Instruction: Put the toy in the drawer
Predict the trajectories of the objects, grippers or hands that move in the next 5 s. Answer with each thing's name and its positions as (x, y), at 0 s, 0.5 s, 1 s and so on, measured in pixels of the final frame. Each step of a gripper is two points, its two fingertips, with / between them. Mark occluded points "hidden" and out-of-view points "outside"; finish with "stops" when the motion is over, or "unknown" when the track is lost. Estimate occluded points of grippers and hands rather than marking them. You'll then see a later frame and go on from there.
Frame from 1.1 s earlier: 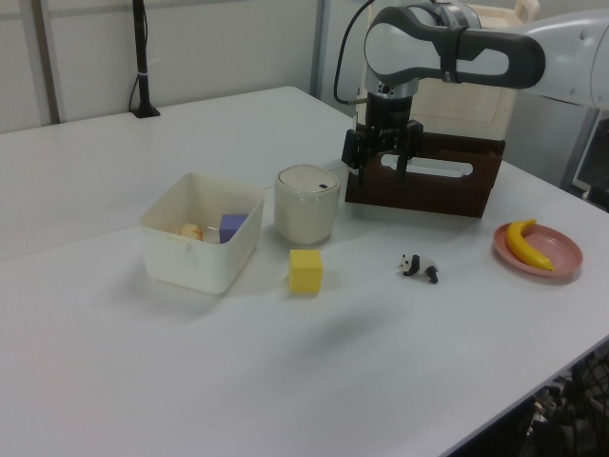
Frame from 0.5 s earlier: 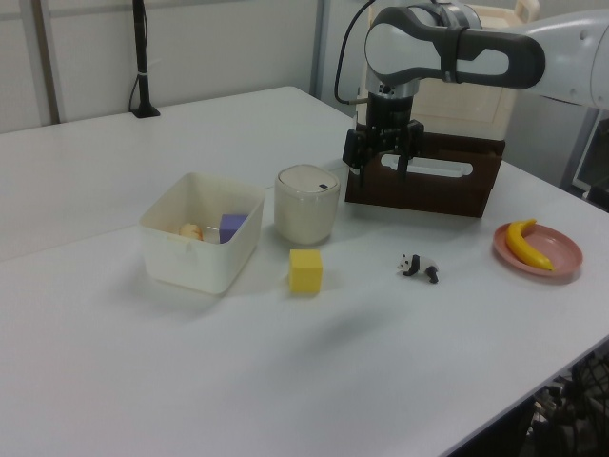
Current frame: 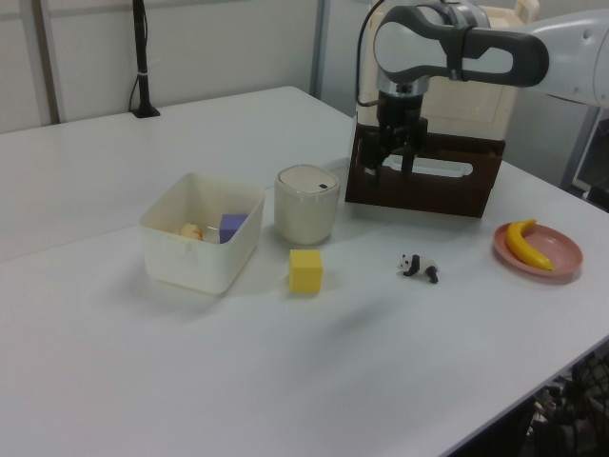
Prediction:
toy panda: (419, 268) (419, 268) (419, 268) (419, 268) (419, 268) (418, 266) (416, 254) (405, 194) (406, 126) (418, 121) (420, 145)
gripper: (405, 173)/(373, 185) (420, 198)/(400, 217) (426, 223)/(417, 240) (426, 238)/(420, 255) (421, 251)/(416, 267) (420, 258)/(418, 267) (418, 249)/(416, 256) (408, 187)/(404, 194) (410, 108)/(405, 117) (424, 108)/(419, 117) (423, 112)/(409, 137)

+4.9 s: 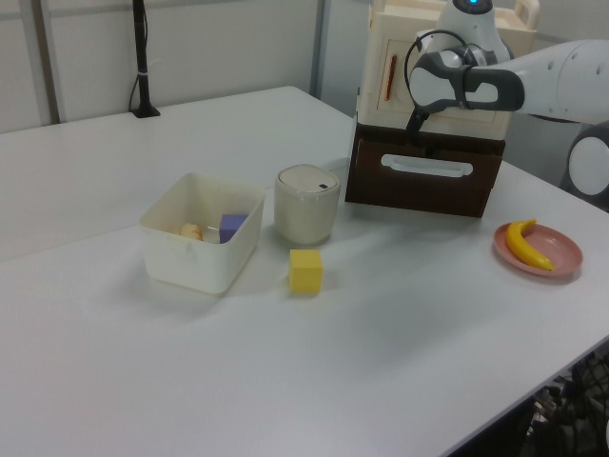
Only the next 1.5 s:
gripper: (423, 114)/(412, 134) (412, 143)/(394, 164) (402, 166)/(368, 177) (400, 163)/(363, 169)

